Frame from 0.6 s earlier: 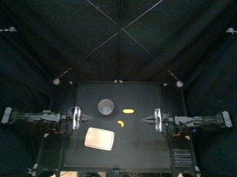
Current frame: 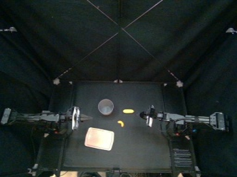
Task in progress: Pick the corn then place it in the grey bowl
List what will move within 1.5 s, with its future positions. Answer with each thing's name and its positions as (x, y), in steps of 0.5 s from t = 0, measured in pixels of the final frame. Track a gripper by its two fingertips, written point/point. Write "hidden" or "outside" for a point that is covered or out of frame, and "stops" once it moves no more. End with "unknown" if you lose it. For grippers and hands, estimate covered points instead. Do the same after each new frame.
right gripper: (136, 115)/(136, 114) (128, 115)/(129, 110) (125, 115)/(127, 108) (126, 115)/(128, 108)

